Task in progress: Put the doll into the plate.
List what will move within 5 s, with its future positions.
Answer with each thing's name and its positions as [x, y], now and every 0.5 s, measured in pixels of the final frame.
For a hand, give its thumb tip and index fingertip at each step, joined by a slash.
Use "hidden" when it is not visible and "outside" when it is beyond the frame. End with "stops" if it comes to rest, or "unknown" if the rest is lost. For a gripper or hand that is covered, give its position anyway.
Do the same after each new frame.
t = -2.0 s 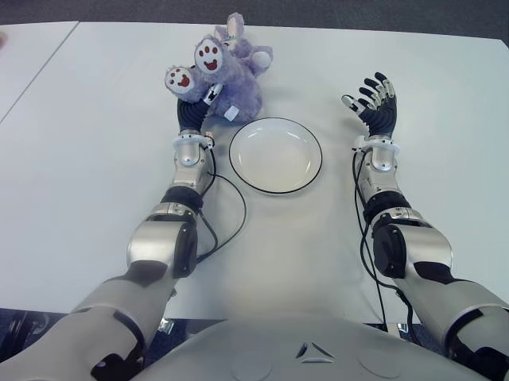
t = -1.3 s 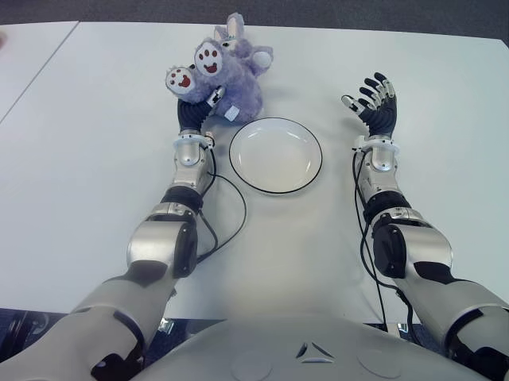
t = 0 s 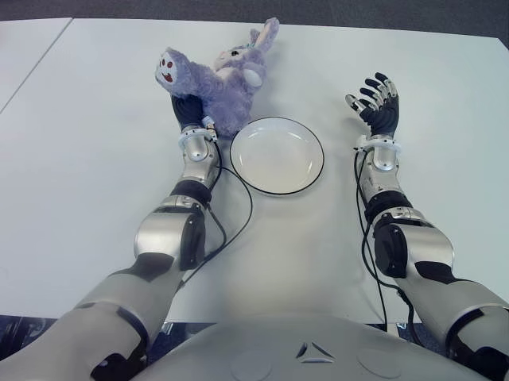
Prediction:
purple plush rabbit doll: [222, 83] [227, 75] [240, 59] [250, 46] [261, 33] [265, 39] [267, 49] [268, 65] [265, 101] [263, 125] [265, 129]
left robot hand: [212, 89]/[193, 67] [215, 73]/[198, 52] [226, 44]/[213, 22] [236, 22]/[223, 4] [249, 6]/[235, 0] [251, 18]/[245, 3] [251, 37]/[253, 8] [251, 61]/[260, 20] [249, 103]/[258, 62] [248, 132]/[259, 93] [251, 141]/[264, 105]

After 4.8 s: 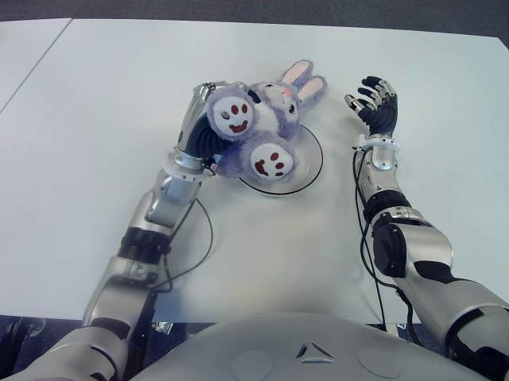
purple plush rabbit doll: [263, 127] [268, 132] [274, 129] [280, 126] [286, 124] [291, 124] [290, 125] [284, 127] [274, 122] [261, 113] [254, 113]
white plate with dark rim: [277, 156] [279, 156] [283, 152] [287, 149] [292, 147] [295, 147] [295, 147] [294, 147] [293, 145] [292, 141] [294, 140]
left robot hand: [249, 138]/[260, 101] [254, 146]/[269, 110] [262, 141]/[276, 105] [270, 136]/[282, 100] [279, 133]/[291, 98] [285, 133]/[300, 99] [285, 137]/[301, 88] [289, 143]/[299, 78] [269, 139]/[283, 83] [249, 136]/[266, 90] [235, 135]/[253, 95]

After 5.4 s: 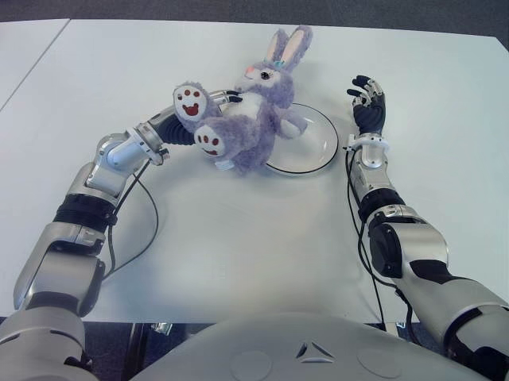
purple plush rabbit doll: [248, 113] [242, 112] [245, 107] [248, 104] [251, 101] [254, 102] [264, 98] [274, 93] [314, 102] [340, 103] [342, 106]
left robot hand: [224, 134]/[243, 99] [217, 137]/[235, 102] [217, 132]/[231, 99] [222, 122]/[233, 88] [233, 106]/[240, 67] [236, 107]/[246, 68] [251, 101]/[262, 65] [266, 95]/[279, 61] [313, 106]/[324, 69] [347, 106]/[355, 66] [348, 109]/[356, 70]
right robot hand: [355, 98]/[348, 91] [353, 98]/[344, 90] [351, 98]/[345, 90] [348, 98]/[345, 90] [344, 98]/[342, 90] [344, 98]/[342, 90] [340, 98]/[341, 90] [337, 98]/[340, 90] stops

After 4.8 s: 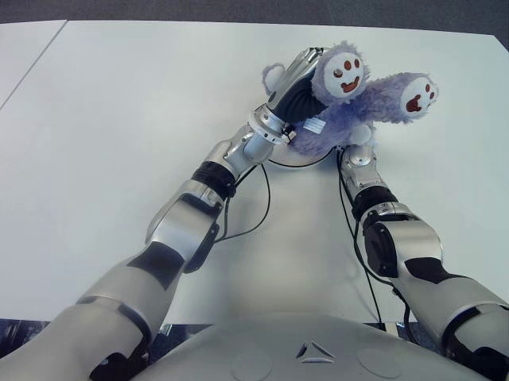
purple plush rabbit doll: [340, 104] [344, 110] [340, 111] [327, 112] [323, 113] [323, 115] [322, 115] [319, 114] [314, 113] [307, 110] [307, 110]
left robot hand: [347, 106]/[355, 67] [350, 112]/[358, 73] [347, 114]/[355, 75] [330, 126]/[345, 75] [319, 141]/[343, 76] [313, 145]/[341, 81] [309, 148]/[337, 88] [298, 158]/[327, 99] [283, 161]/[316, 102] [263, 145]/[283, 85] [241, 120]/[258, 58]
right robot hand: [334, 98]/[340, 90] [334, 98]/[340, 90] [334, 98]/[340, 90] [334, 98]/[340, 89] [334, 98]/[340, 88] [334, 98]/[339, 89] [333, 98]/[337, 90] [331, 101]/[334, 97] [329, 103]/[331, 99] stops

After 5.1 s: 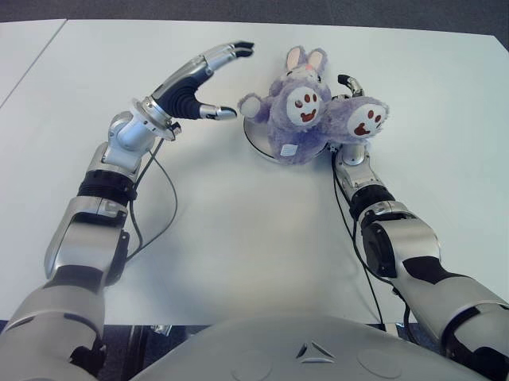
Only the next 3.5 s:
left robot hand: [237, 114]/[254, 52] [204, 76]/[202, 22] [174, 51]/[159, 15] [182, 57]/[163, 31] [216, 80]/[195, 69] [218, 80]/[199, 70] [220, 79]/[203, 70] [221, 79]/[206, 71]

